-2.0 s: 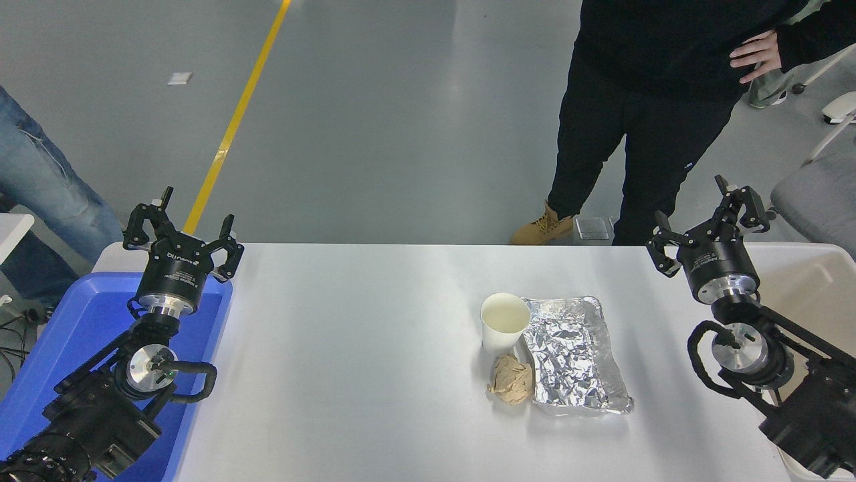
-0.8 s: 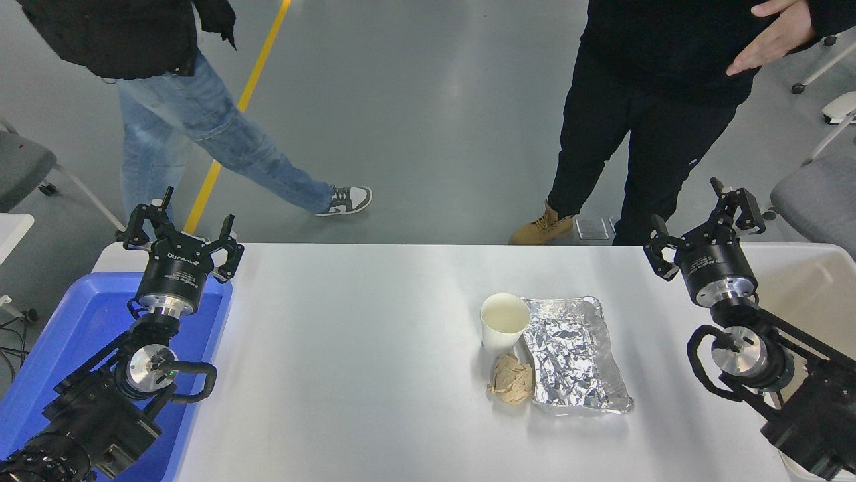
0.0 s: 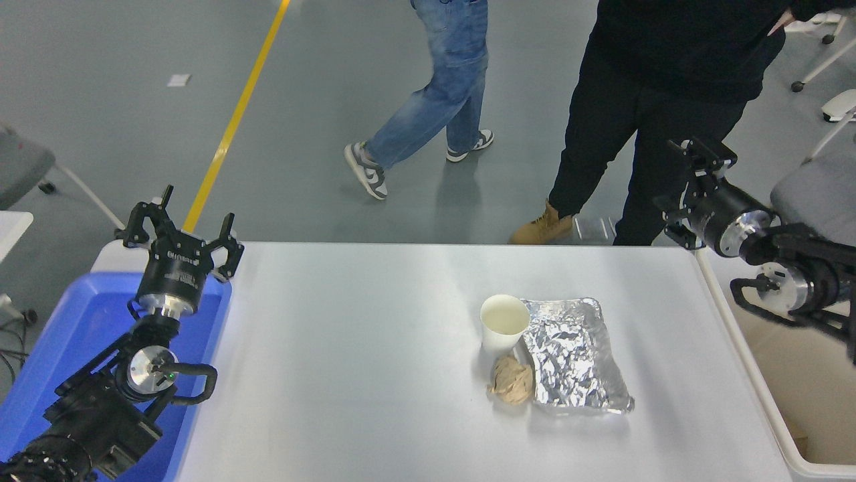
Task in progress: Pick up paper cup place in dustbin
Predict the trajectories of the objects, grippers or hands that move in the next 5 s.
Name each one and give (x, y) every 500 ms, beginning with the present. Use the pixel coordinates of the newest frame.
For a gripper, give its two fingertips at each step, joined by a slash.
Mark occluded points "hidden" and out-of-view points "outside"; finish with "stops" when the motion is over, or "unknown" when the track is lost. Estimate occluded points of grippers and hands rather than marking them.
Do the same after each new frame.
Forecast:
robot's right gripper: (669, 147)/(655, 198) (609, 154)/(649, 189) (554, 162)/(612, 185) (495, 168)/(560, 181) (481, 177)/(547, 188) (503, 246)/(561, 258) (527, 285)/(579, 293) (529, 299)/(579, 307) (510, 301)/(557, 312) (506, 312)/(551, 323) (526, 326)/(531, 327)

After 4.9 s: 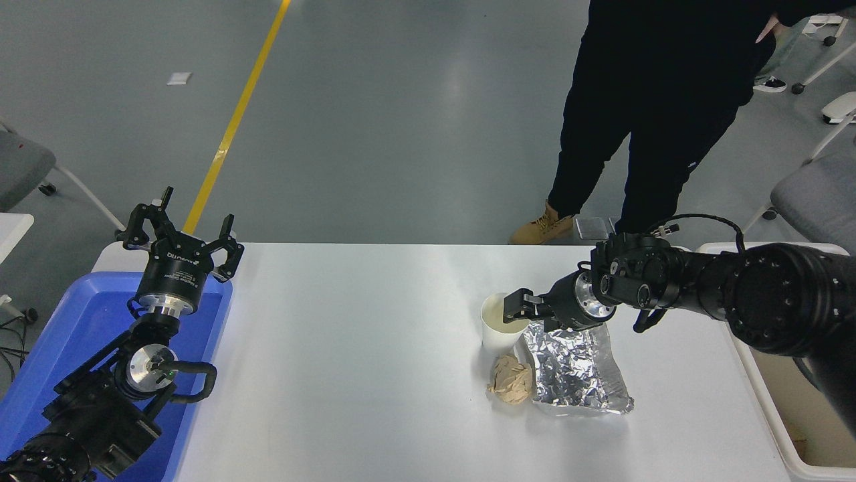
white paper cup: (504, 324) (505, 319) (491, 287) (458, 188) (466, 97) (486, 74) (606, 76) (756, 111) (831, 197) (854, 282) (838, 329)
robot's right gripper: (520, 324)/(535, 327) (528, 320)/(528, 320) (512, 286)/(512, 286) (477, 187)/(477, 187) (497, 82)/(497, 82) (515, 72)/(515, 72) (638, 76)/(638, 76) (803, 117)/(803, 117) outside outside outside

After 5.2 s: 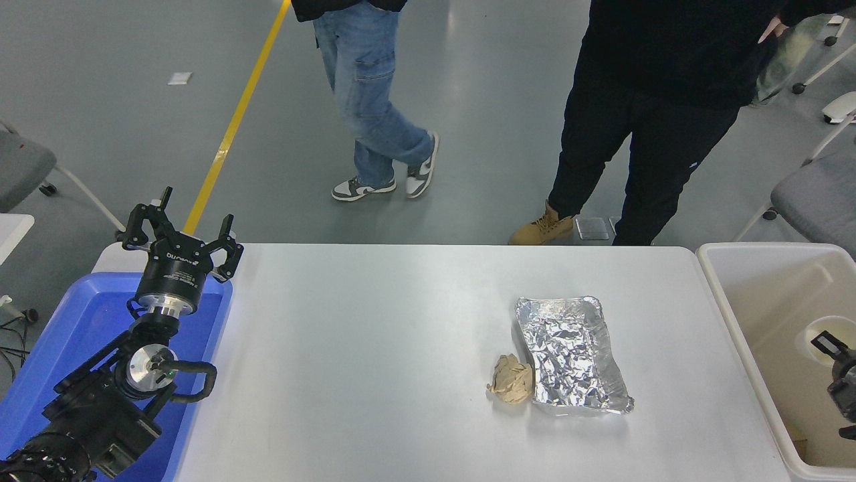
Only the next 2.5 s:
robot's right gripper: (842, 351)/outside (823, 335)/outside (757, 229)/(813, 255) (625, 208)/(681, 221) (581, 220)/(643, 228) (558, 251)/(626, 255)

